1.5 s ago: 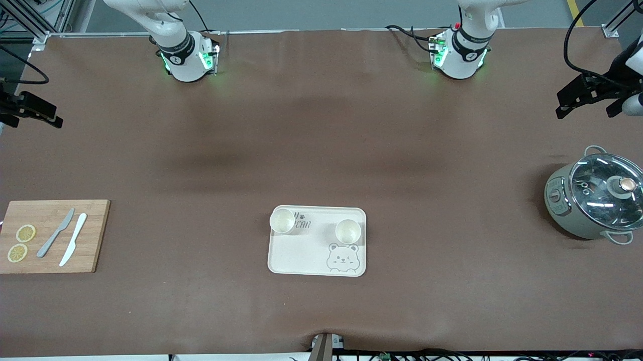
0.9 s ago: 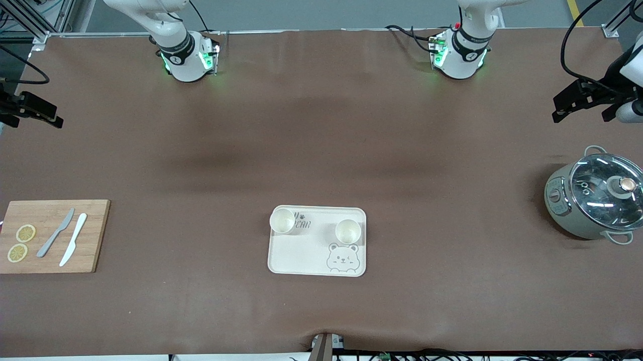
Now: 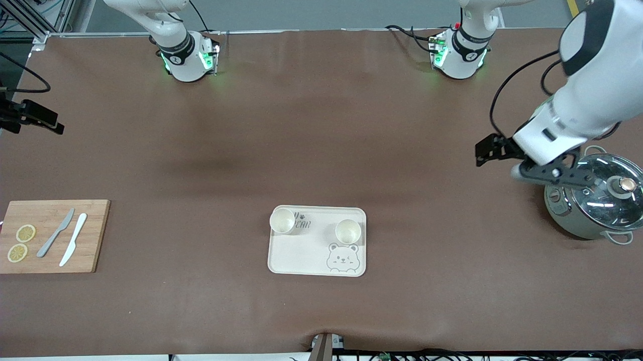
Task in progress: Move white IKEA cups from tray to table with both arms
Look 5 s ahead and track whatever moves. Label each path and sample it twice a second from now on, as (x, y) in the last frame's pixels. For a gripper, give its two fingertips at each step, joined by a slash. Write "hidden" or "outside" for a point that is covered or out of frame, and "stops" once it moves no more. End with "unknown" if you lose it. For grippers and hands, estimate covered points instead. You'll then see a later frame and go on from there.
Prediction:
white cup: (282, 221) (282, 221) (282, 221) (282, 221) (282, 221) (282, 221) (282, 221) (282, 221) (282, 221) (282, 221) (260, 216)
white cup: (348, 232) (348, 232) (348, 232) (348, 232) (348, 232) (348, 232) (349, 231) (353, 231) (368, 230) (407, 226) (435, 217)
robot's left gripper: (478, 164)/(516, 170) (412, 192)/(447, 195) (388, 205)/(421, 206) (357, 217)/(387, 213) (348, 224)/(376, 218) (350, 229)/(376, 222) (353, 232)/(373, 226) (357, 229)/(358, 228) (372, 229)/(373, 228) (418, 225)/(419, 225) (466, 210)/(467, 209)
robot's right gripper: (21, 130)/(61, 131) (19, 145)/(59, 147) (29, 164)/(67, 165) (47, 186)/(83, 187) (97, 205)/(129, 204) (162, 210)/(188, 212) (202, 200)/(228, 209) (241, 195)/(263, 210) (264, 202)/(281, 219) (278, 209)/(284, 216) (283, 212)/(283, 212)

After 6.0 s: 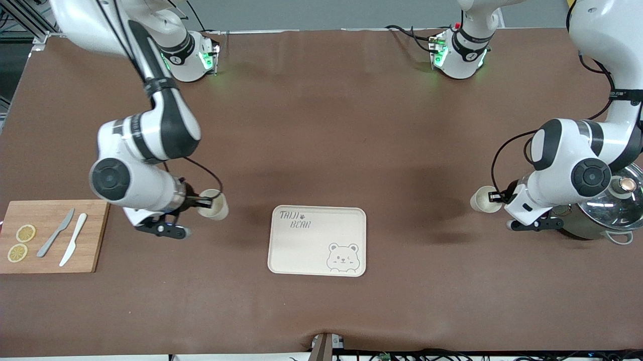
white cup: (213, 205) (164, 204) (148, 198) (142, 199) stops
robot's left gripper: (496, 200)/(497, 200) (489, 199)/(490, 199) (487, 194)/(488, 194) (482, 196)/(498, 195) (494, 199)/(524, 197) (515, 196)/(549, 194) (549, 177)/(590, 173) (561, 156)/(607, 150) (554, 129)/(602, 124) (564, 122)/(611, 118) (559, 123)/(606, 119)
robot's right gripper: (199, 202)/(200, 203) (150, 204)/(151, 204) (136, 198)/(137, 198) (129, 200)/(133, 200) (121, 202)/(144, 200) (97, 198)/(127, 194) (51, 202)/(89, 196) (21, 153)/(66, 145) (21, 128)/(64, 123) (16, 129)/(58, 127) (21, 123)/(64, 121)

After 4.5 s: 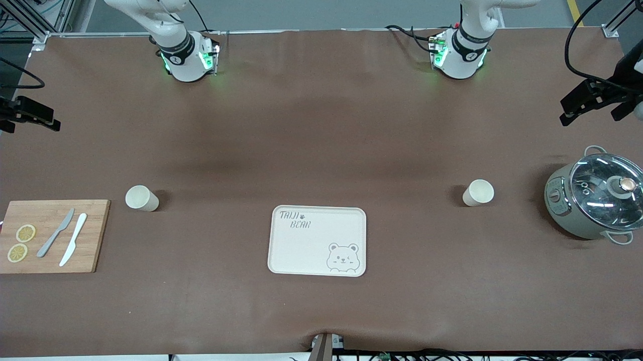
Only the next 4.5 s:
robot's left gripper: (564, 122)/(611, 117) (559, 123)/(606, 119) (559, 122)/(606, 117) (557, 121)/(603, 117) (554, 121)/(600, 117) (549, 123)/(595, 119) (548, 124)/(594, 121) (547, 125)/(593, 122) (546, 130)/(591, 126) (545, 131)/(591, 127)
robot's right gripper: (16, 129)/(58, 127) (21, 123)/(64, 121) (1, 122)/(47, 120) (5, 111)/(51, 109) (11, 115)/(55, 113) (16, 118)/(59, 115) stops

